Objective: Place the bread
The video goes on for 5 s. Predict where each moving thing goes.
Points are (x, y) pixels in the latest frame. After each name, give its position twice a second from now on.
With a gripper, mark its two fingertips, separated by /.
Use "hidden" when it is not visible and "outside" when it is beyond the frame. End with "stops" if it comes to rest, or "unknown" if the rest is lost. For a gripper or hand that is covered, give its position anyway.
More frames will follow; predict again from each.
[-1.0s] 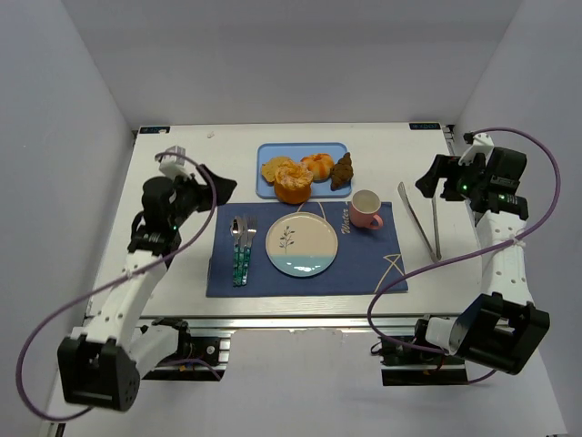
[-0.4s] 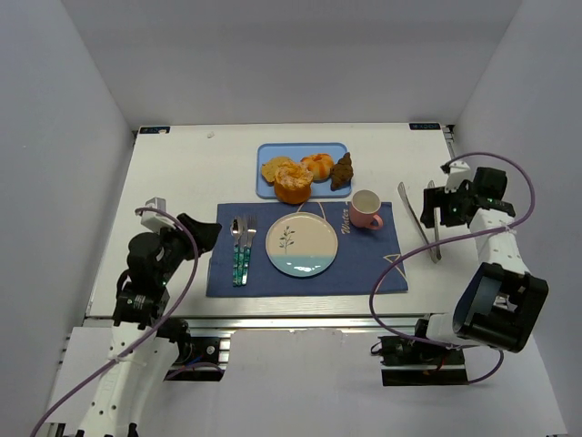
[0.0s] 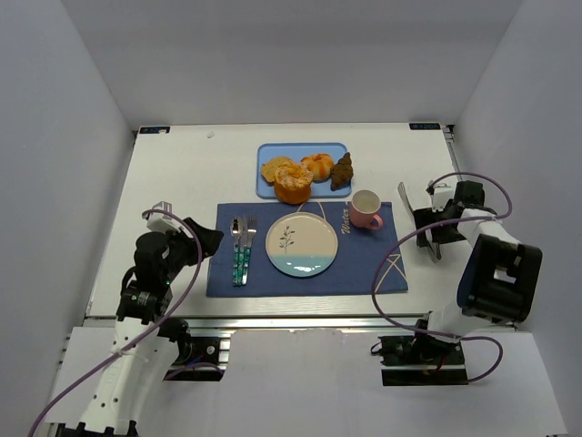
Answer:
metal tongs: (426, 220) (425, 219) (429, 197) (373, 142) (340, 153) (351, 153) (353, 161) (349, 167) (346, 170) (343, 169) (342, 165)
robot's right gripper: (419, 243)/(445, 239) (421, 232)/(439, 229) (426, 211)/(430, 211) (375, 151)/(387, 148) (344, 164)/(354, 158) (357, 163)/(366, 152) (362, 171)/(368, 156) (357, 176)/(362, 160) (355, 177)/(359, 161) (354, 177)/(355, 168) (354, 171)/(355, 166)

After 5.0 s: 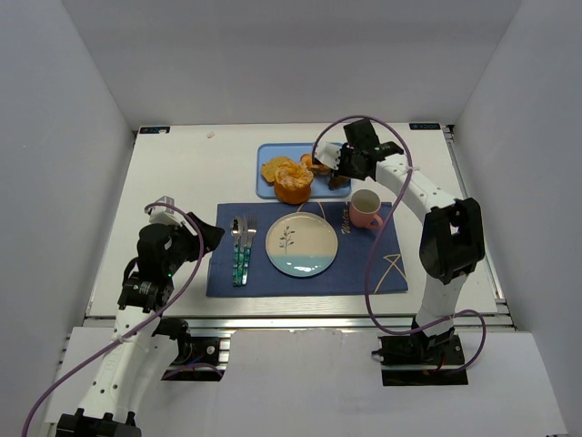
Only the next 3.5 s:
round orange bread roll: (316, 164) (315, 137) (291, 181) (287, 246) (289, 253) stops
metal tongs: (342, 166) (345, 151) (331, 195) (332, 250) (335, 254) (343, 235) (378, 201) (428, 195)
robot's right gripper: (354, 172)/(355, 166) (354, 158)/(356, 152) (352, 198)/(354, 191) (351, 256)/(351, 249) (353, 263)/(353, 243) (354, 249)/(356, 234) (398, 198)/(404, 193) (425, 213)/(433, 214)

